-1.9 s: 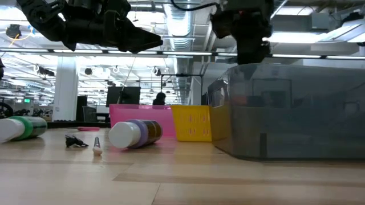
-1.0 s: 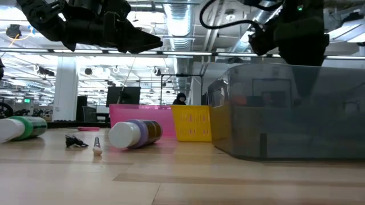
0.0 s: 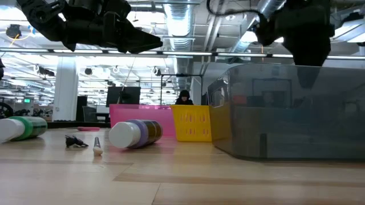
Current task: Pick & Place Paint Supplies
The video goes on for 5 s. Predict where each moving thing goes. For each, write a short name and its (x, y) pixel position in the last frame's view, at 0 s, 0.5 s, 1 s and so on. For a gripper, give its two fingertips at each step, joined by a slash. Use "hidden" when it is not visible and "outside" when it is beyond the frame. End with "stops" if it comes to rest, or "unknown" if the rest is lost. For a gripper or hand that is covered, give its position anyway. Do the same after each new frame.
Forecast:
robot's left gripper: (162, 43)/(160, 40) (162, 44)/(160, 41) (162, 44)/(160, 41) (162, 45)/(160, 42) (162, 45)/(160, 42) (162, 45)/(160, 42) (162, 45)/(160, 42) (162, 45)/(159, 42) (162, 46)/(159, 44) (159, 58)/(158, 57) (159, 47)/(160, 46)
robot's right gripper: (302, 87)/(305, 88) (249, 45)/(249, 45) (224, 74)/(224, 74) (214, 95)/(214, 95) (215, 97)/(215, 97) (215, 99)/(215, 99) (214, 80)/(214, 80) (241, 48)/(242, 50) (297, 66)/(303, 65) (350, 79)/(364, 76) outside

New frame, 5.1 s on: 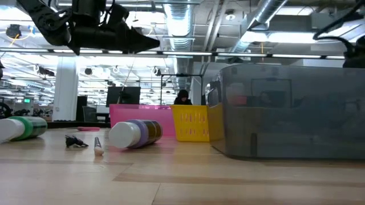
thick black and silver paintbrush: hidden hidden hidden hidden hidden hidden (306, 46) (236, 47) (193, 66) (175, 87) (175, 91)
robot's left gripper: (159, 44)/(160, 42) (159, 37)/(160, 36) (159, 37)/(160, 35) (159, 37)/(160, 35) (159, 38)/(160, 37) (158, 41)/(159, 40) (159, 44)/(159, 43) (158, 44)/(159, 43) (157, 48)/(159, 47) (151, 58)/(155, 60) (149, 60)/(153, 62)
robot's right gripper: outside outside outside outside outside (359, 74)/(359, 74) (281, 35)/(281, 35) (219, 31)/(219, 31) (179, 47)/(179, 47) (162, 69)/(162, 69) (162, 78)/(162, 78)

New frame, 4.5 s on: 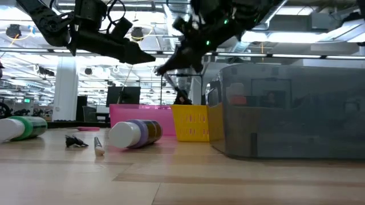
thick black and silver paintbrush: (175, 87) (175, 91) (175, 95) (167, 97) (167, 100) (168, 102) hidden hidden hidden hidden hidden
robot's right gripper: (162, 69)/(162, 69) (162, 78)/(162, 78) (162, 78)/(162, 78) (164, 79)/(164, 78) (165, 80)/(165, 79) (166, 84)/(168, 83) (167, 83)/(170, 80) (192, 71)/(194, 72) (231, 68)/(232, 69) (265, 57)/(269, 60) (303, 74)/(310, 81)

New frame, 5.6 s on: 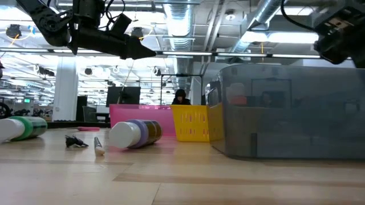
thin dark-handled paintbrush: hidden hidden hidden hidden hidden hidden hidden hidden hidden (322, 56) (297, 46)
robot's left gripper: (151, 53)/(156, 54) (151, 44)/(156, 44) (150, 33)/(155, 32) (151, 27)/(156, 25) stops
robot's right gripper: outside outside outside outside outside outside outside outside outside outside (311, 63)/(311, 63)

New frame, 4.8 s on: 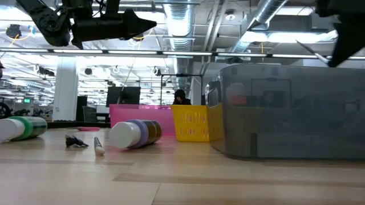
thin dark-handled paintbrush: (314, 53) (271, 39) (232, 35) (201, 24) (179, 27) (173, 28) (172, 31) (169, 34) (155, 50) (157, 75) (167, 93)
robot's left gripper: (152, 26)/(156, 24) (154, 34)/(158, 32) (159, 30)/(157, 23) (166, 31)/(164, 24) (177, 28)/(175, 21) (180, 31)/(178, 24) (179, 28)/(179, 27) (177, 33)/(177, 32) (157, 50)/(157, 50) (166, 72)/(166, 72) (170, 98)/(170, 98)
robot's right gripper: (330, 66)/(330, 66) (284, 58)/(284, 58) (244, 64)/(244, 64) (207, 50)/(207, 50) (191, 55)/(191, 55) (184, 61)/(184, 61) (185, 62)/(185, 62) (190, 68)/(191, 67) (227, 68)/(230, 64) (250, 64)/(255, 60) (258, 70)/(262, 67)

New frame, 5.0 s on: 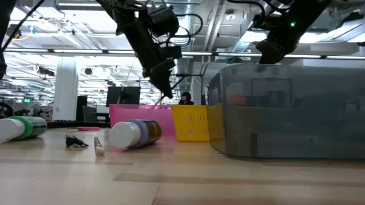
thin dark-handled paintbrush: (167, 93) (164, 97) (162, 106) hidden hidden hidden hidden hidden hidden hidden hidden
robot's left gripper: (170, 98)/(170, 98) (163, 106)/(163, 107) (161, 115)/(161, 115) (161, 114)/(161, 115) (160, 114)/(162, 115) (164, 104)/(166, 104) (150, 87)/(151, 86) (131, 68)/(135, 69) (113, 71)/(120, 73) (100, 97)/(103, 98) (92, 116)/(93, 117)

